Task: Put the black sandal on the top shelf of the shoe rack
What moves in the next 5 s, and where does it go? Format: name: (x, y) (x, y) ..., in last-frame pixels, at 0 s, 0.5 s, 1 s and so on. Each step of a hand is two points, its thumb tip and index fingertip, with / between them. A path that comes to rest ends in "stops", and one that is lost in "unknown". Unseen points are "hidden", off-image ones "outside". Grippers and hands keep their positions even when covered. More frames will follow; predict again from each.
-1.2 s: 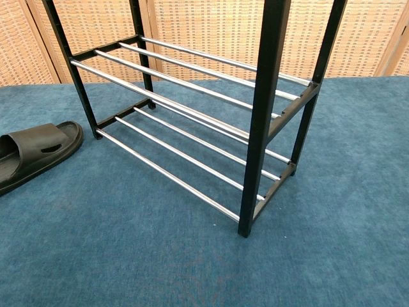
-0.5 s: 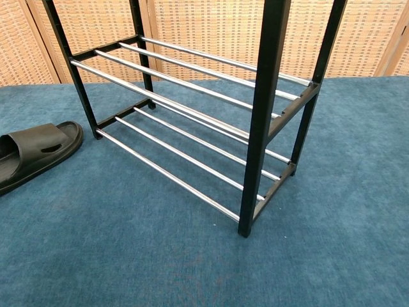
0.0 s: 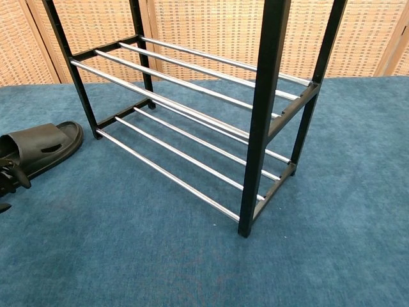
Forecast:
black sandal: (27, 159) (23, 155) (22, 153) (22, 153) (22, 153) (22, 153) (22, 148) (16, 138) (6, 120) (3, 98) (25, 57)

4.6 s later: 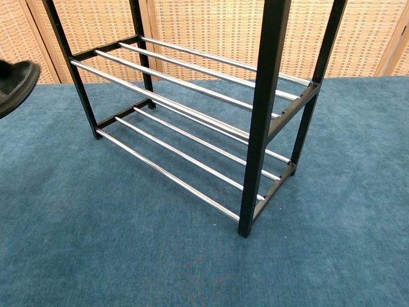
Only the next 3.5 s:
black sandal: (3, 93) (31, 49) (74, 44) (111, 38) (122, 38) (129, 47) stops
five-fingered robot hand: outside outside outside (94, 67)/(79, 27) (105, 59)/(87, 22) (106, 50)/(93, 8) (68, 57)/(75, 8) outside

